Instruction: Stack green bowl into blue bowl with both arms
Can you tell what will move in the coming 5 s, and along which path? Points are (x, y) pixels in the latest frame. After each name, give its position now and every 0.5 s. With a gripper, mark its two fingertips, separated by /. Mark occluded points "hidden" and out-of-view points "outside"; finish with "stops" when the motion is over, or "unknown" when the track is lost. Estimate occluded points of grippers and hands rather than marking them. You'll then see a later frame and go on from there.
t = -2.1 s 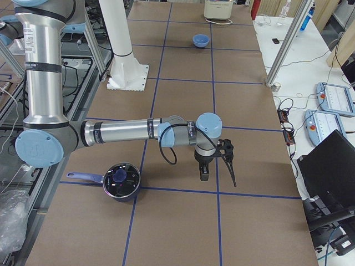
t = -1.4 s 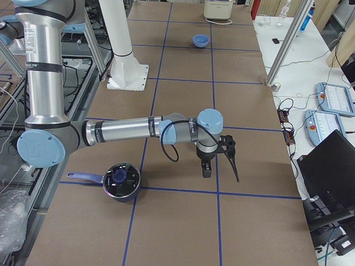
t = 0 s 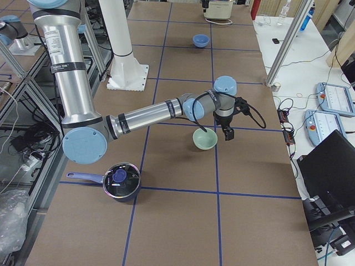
blue bowl: (201, 40) (201, 40) (201, 41) (200, 41) (201, 42) (204, 46) (202, 56) (198, 65) (194, 73) stops
robot's left gripper: (206, 8)/(203, 12) (202, 24)/(200, 29) (204, 31)/(202, 35) (204, 35)/(203, 37) (203, 38)/(203, 39) (205, 39)/(205, 39) (200, 54)/(200, 54) (195, 65)/(195, 65) (193, 70)/(193, 70) stops

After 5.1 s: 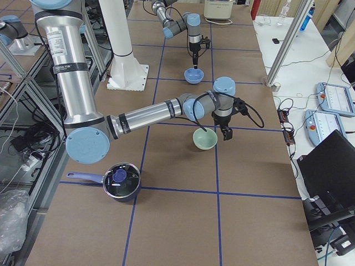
green bowl: (205, 139) (205, 139) (205, 139) (205, 139) (205, 139) (204, 138) (204, 138) (207, 116) (212, 88) (207, 76) (198, 69)
robot's left gripper: (195, 65)/(195, 69) (205, 43)/(203, 49) (216, 14)/(212, 20) outside outside outside stops
robot's right gripper: (217, 125)/(225, 139) (216, 126)/(225, 139) (212, 130)/(221, 143) (206, 134)/(214, 147) (207, 138)/(215, 151) (206, 143)/(213, 153) (209, 147)/(210, 148) (213, 134)/(214, 135) (213, 96)/(213, 96) (202, 76)/(202, 77) (196, 76)/(196, 76)

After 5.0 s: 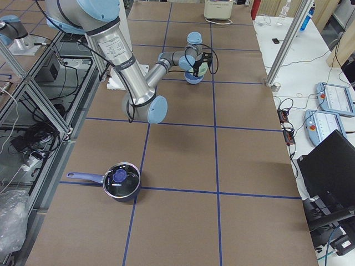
green bowl: (199, 69) (197, 70) (196, 71) (196, 71) (195, 72) stops
robot's right gripper: (197, 76)/(197, 76) (195, 77)/(195, 78) (194, 78)/(194, 79) (194, 79)/(194, 79) (193, 78)/(193, 79) (193, 79)/(193, 79) (195, 76)/(194, 81) (208, 74)/(208, 84) (225, 91)/(229, 103) (229, 123)/(235, 137) (207, 165)/(213, 183)

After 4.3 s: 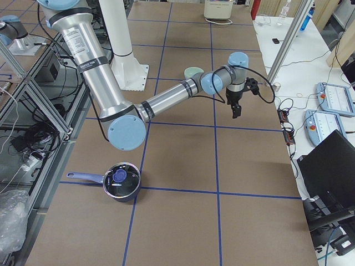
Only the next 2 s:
robot's right gripper: (229, 105)/(234, 118) (220, 147)/(226, 163) (197, 174)/(202, 193) (195, 171)/(198, 190) (195, 167)/(198, 186)

